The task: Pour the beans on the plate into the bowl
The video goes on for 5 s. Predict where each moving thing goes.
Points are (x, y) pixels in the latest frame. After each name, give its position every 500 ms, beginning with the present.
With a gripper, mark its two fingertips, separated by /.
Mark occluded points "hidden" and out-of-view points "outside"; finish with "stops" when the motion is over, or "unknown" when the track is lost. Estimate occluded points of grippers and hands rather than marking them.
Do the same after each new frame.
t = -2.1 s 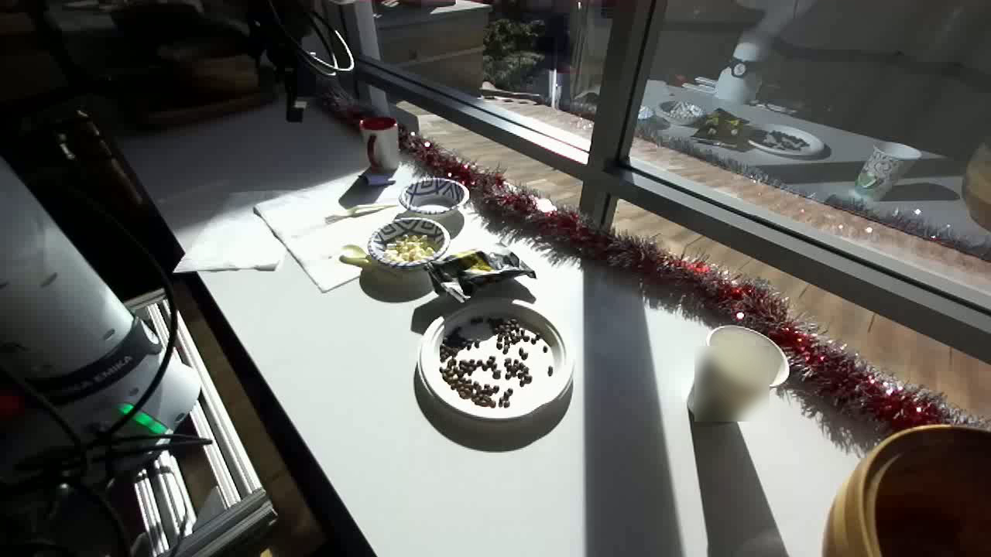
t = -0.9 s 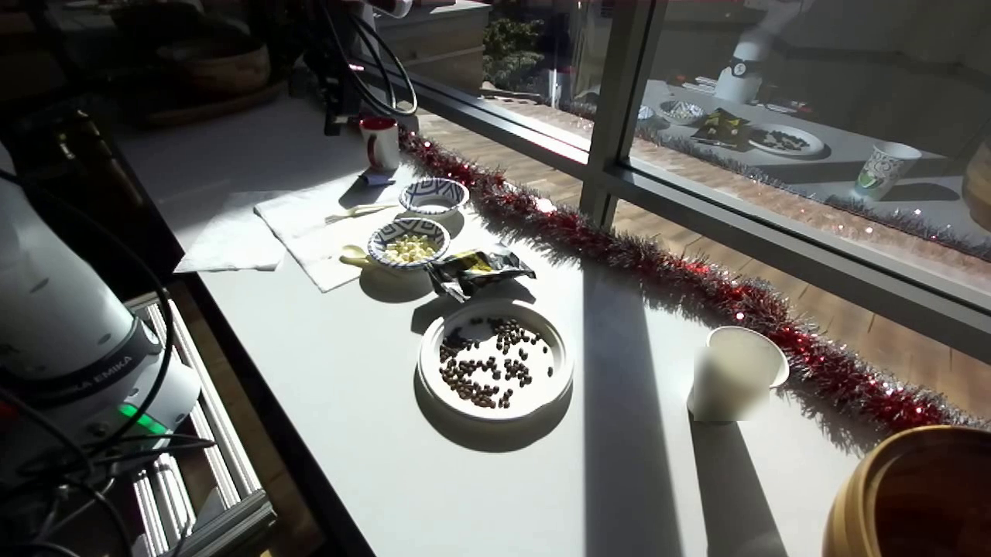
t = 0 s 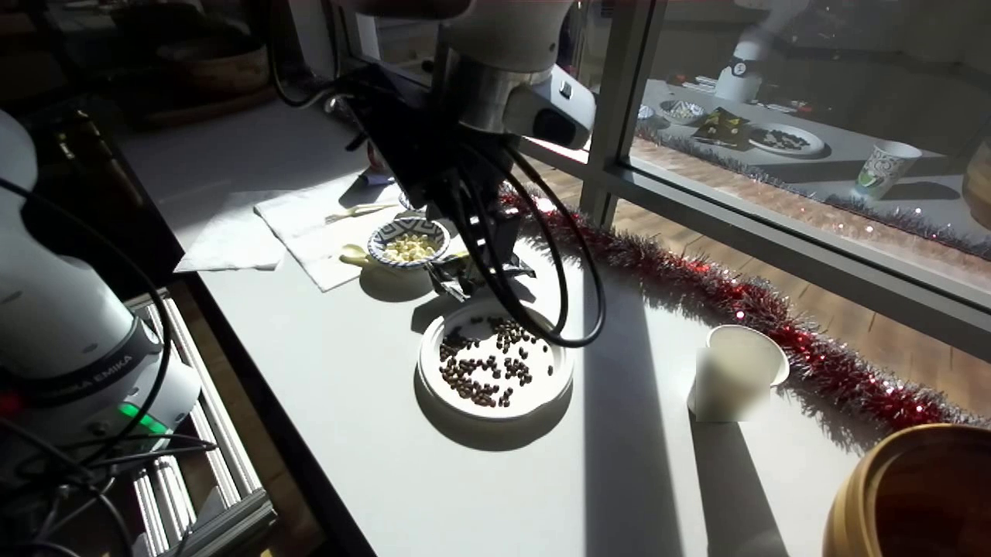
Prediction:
gripper: (472, 273)/(435, 221) (497, 316)/(464, 261) (496, 315)/(464, 260) (504, 343)/(475, 275) (526, 394)/(503, 326) (532, 401)/(513, 334) (537, 402)/(518, 335) (548, 414)/(524, 351) (550, 420)/(526, 359) (549, 417)/(527, 356) (545, 413)/(523, 354)

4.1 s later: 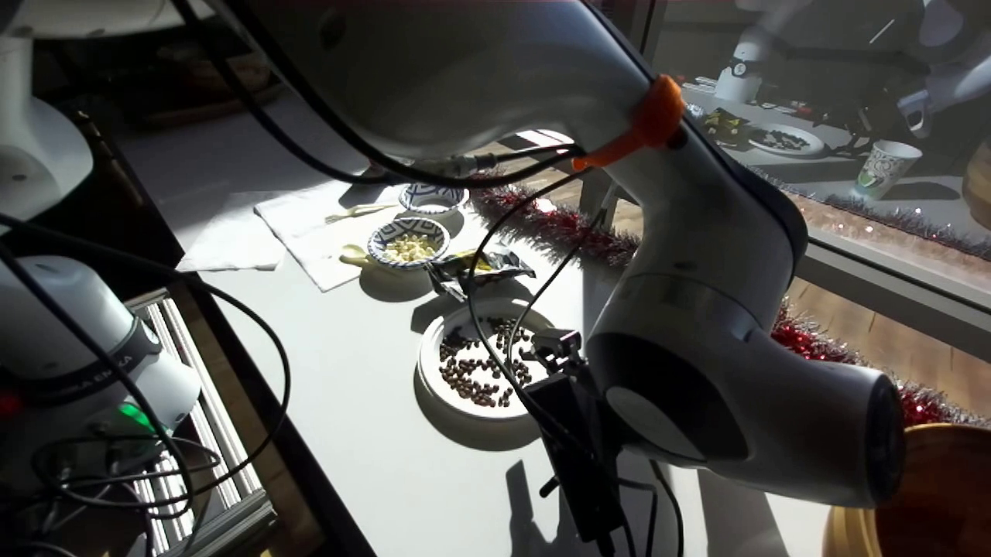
white paper plate: (495, 359) (495, 359) (495, 359) (495, 358) (489, 349) (483, 340) (483, 336) (487, 335) (492, 330) (492, 303) (495, 260)
brown beans: (491, 364) (491, 364) (491, 364) (490, 363) (485, 354) (479, 345) (479, 340) (483, 339) (486, 334) (485, 308) (488, 266)
gripper: (551, 421)/(527, 359) (548, 415)/(526, 355) (545, 413)/(523, 354) (544, 406)/(523, 350) (537, 394)/(523, 356) (526, 382)/(523, 373) (527, 379)/(526, 375) (532, 376)/(531, 373) (542, 373)/(541, 369) (542, 342)/(541, 338) (541, 297)/(540, 294)

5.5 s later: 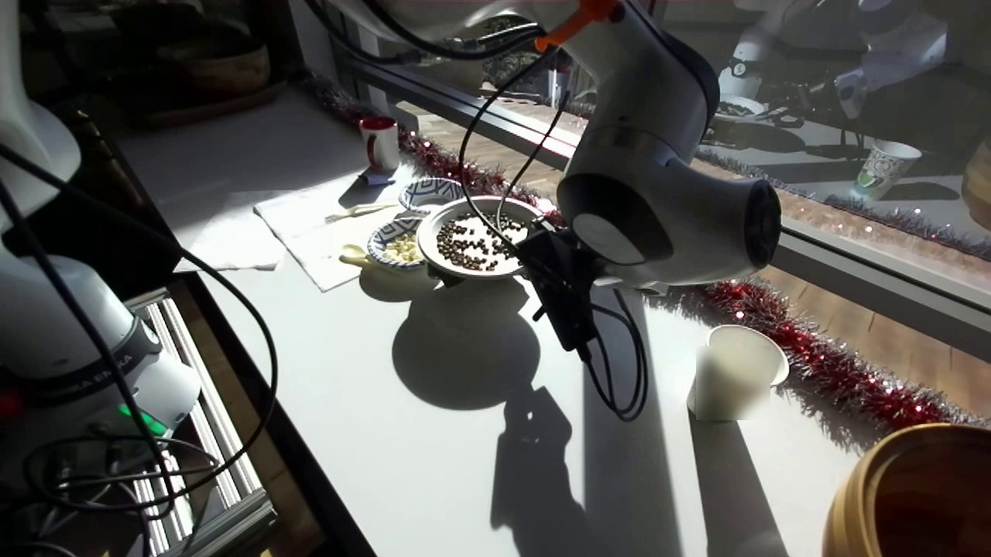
white paper plate: (485, 238) (472, 214) (470, 205) (470, 197) (469, 190) (468, 190) (469, 189) (471, 185) stops
brown beans: (478, 243) (465, 220) (465, 210) (466, 202) (466, 195) (466, 195) (466, 193) (466, 190) (465, 188) stops
gripper: (524, 267)/(522, 265) (508, 240)/(506, 237) (504, 214)/(502, 212) (511, 204)/(510, 201) (506, 203)/(504, 201) (506, 203)/(504, 201) (502, 200)/(500, 198) (509, 193)/(507, 191) (510, 185)/(508, 183) (507, 181)/(505, 179) (503, 172)/(501, 171)

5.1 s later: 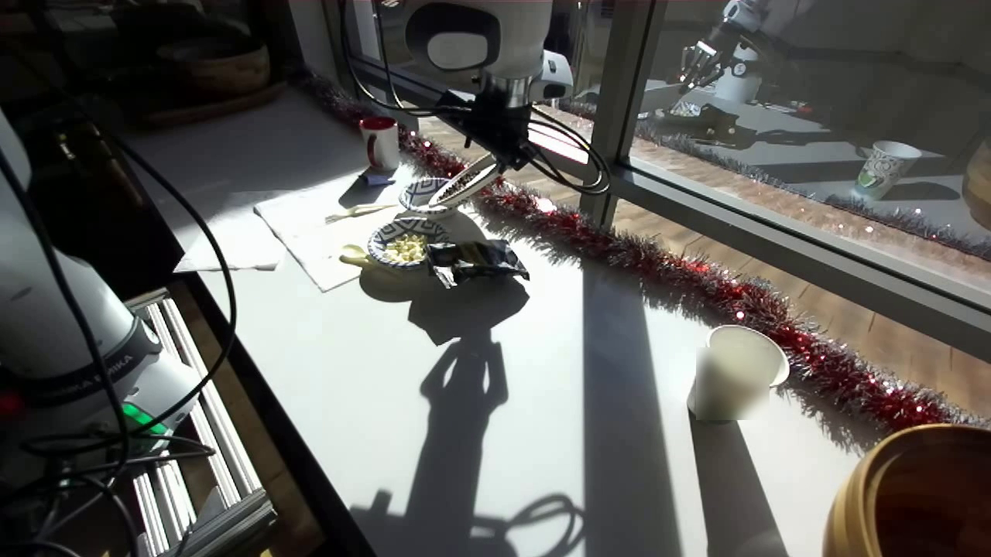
white paper plate: (469, 179) (469, 177) (468, 174) (466, 171) (465, 169) (466, 170) (467, 165) stops
brown beans: (460, 184) (458, 184) (456, 184) (452, 186) (448, 188) (444, 195) (439, 197) stops
gripper: (503, 172)/(501, 170) (502, 169)/(500, 168) (498, 164)/(496, 162) (495, 151)/(493, 150) (494, 147)/(492, 146) (496, 146)/(494, 145) (496, 141)/(493, 141) (494, 139)/(492, 138) stops

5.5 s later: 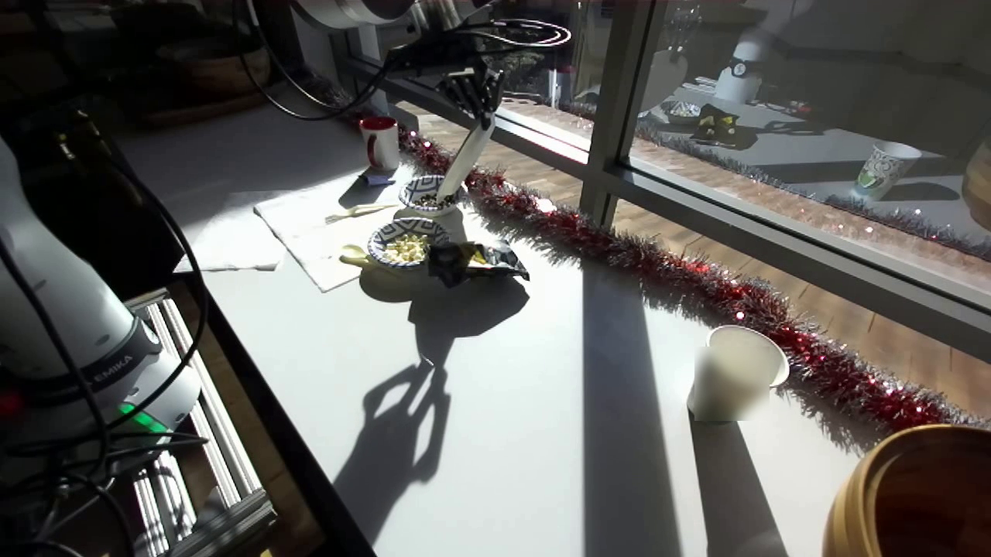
white paper plate: (466, 156) (464, 152) (462, 148) (459, 141) (463, 129) (465, 113) (467, 100) (470, 98) (511, 136) (506, 152) (534, 170)
gripper: (488, 127)/(486, 127) (486, 119)/(483, 119) (480, 110)/(478, 111) (472, 103)/(470, 104) (475, 87)/(473, 88) (473, 87)/(471, 88) (489, 60)/(486, 60) (493, 96)/(491, 94) (500, 169)/(499, 166) (497, 189)/(496, 185) (515, 198)/(514, 194)

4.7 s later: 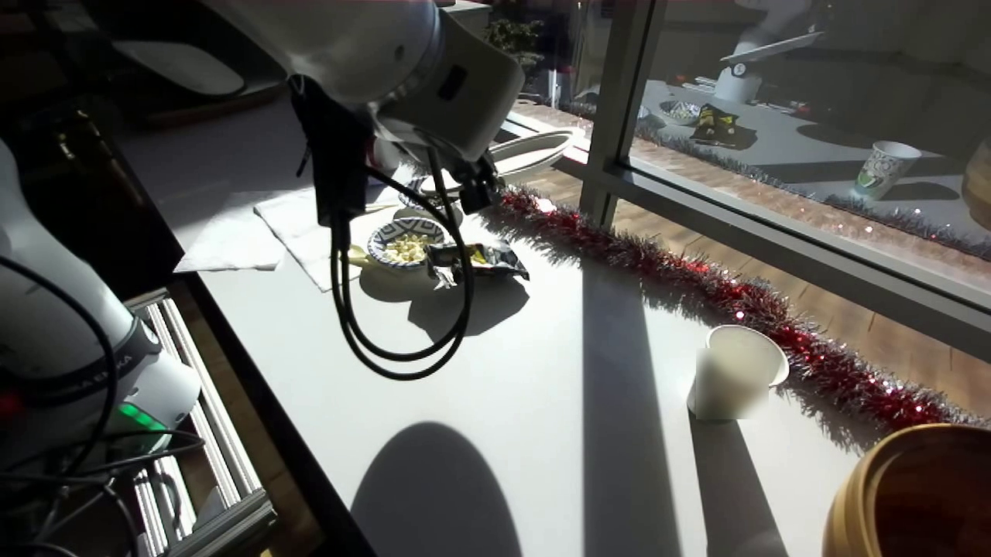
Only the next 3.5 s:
white paper plate: (503, 159) (561, 181) (613, 231) (606, 275) (596, 317) (602, 325) stops
gripper: (498, 191)/(497, 187) (536, 213)/(536, 209) (571, 263)/(573, 259) (566, 304)/(568, 300) (570, 341)/(572, 337) (584, 376)/(598, 343) (570, 344)/(569, 290) (548, 293)/(521, 260)

